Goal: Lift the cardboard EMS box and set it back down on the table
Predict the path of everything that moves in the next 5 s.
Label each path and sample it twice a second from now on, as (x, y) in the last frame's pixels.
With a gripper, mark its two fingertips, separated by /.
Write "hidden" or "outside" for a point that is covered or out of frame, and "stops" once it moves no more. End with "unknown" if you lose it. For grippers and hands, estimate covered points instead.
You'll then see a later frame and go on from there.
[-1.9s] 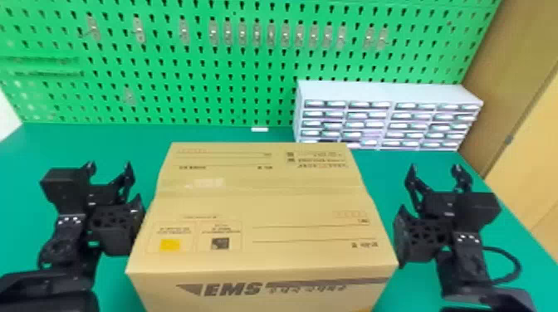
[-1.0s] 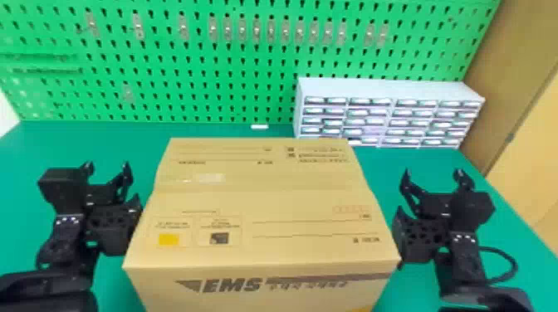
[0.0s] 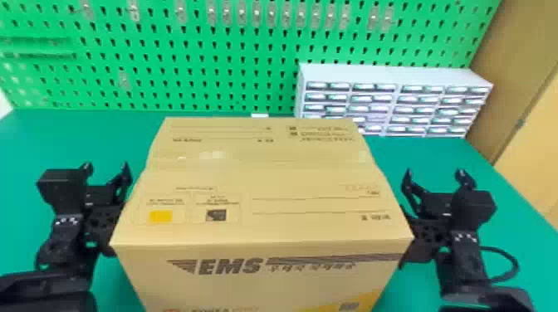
cardboard EMS box: (262, 218) (261, 215) (261, 214) (261, 214) (261, 214) (271, 212) (277, 211) (280, 206) (278, 200) (277, 191) (275, 181)
left gripper: (90, 162)/(126, 162) (90, 162)/(127, 162) (90, 162)/(127, 162) (92, 162)/(129, 161) (105, 159)/(141, 161) (124, 156)/(159, 159) (133, 152)/(168, 155) (135, 139)/(170, 144) (132, 118)/(168, 123) (131, 102)/(167, 108) (127, 90)/(164, 96)
right gripper: (408, 169)/(459, 169) (409, 169)/(461, 168) (415, 169)/(466, 170) (422, 169)/(473, 175) (414, 164)/(466, 169) (405, 161)/(455, 163) (401, 159)/(451, 160) (404, 153)/(455, 153) (404, 135)/(456, 135) (402, 121)/(455, 120) (401, 109)/(454, 106)

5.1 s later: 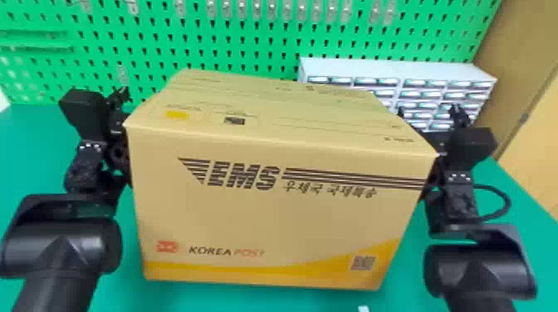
cardboard EMS box: (275, 180) (273, 183) (272, 186) (271, 188) (270, 189) (268, 196) (268, 202) stops
left gripper: (126, 87)/(163, 93) (128, 93)/(164, 98) (129, 99)/(165, 103) (129, 103)/(165, 107) (128, 105)/(164, 108) (128, 114)/(164, 117) (131, 129)/(166, 132) (133, 143)/(168, 146) (131, 150)/(165, 153) (113, 151)/(147, 154) (86, 158)/(122, 158)
right gripper: (400, 106)/(454, 104) (398, 104)/(452, 101) (397, 101)/(450, 99) (395, 100)/(448, 97) (394, 101)/(446, 96) (390, 110)/(441, 106) (386, 127)/(436, 124) (384, 144)/(432, 142) (389, 156)/(437, 156) (408, 161)/(458, 163) (427, 165)/(479, 170)

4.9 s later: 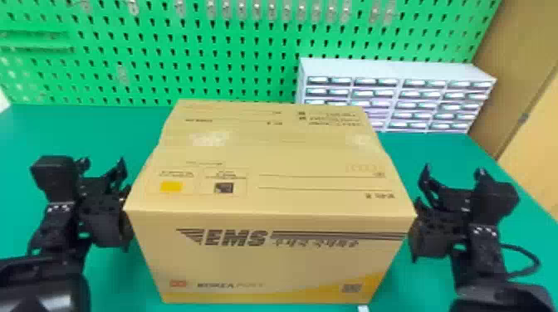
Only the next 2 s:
right gripper: (427, 164)/(479, 169) (427, 169)/(481, 175) (426, 174)/(483, 181) (424, 177)/(484, 184) (421, 178)/(481, 183)

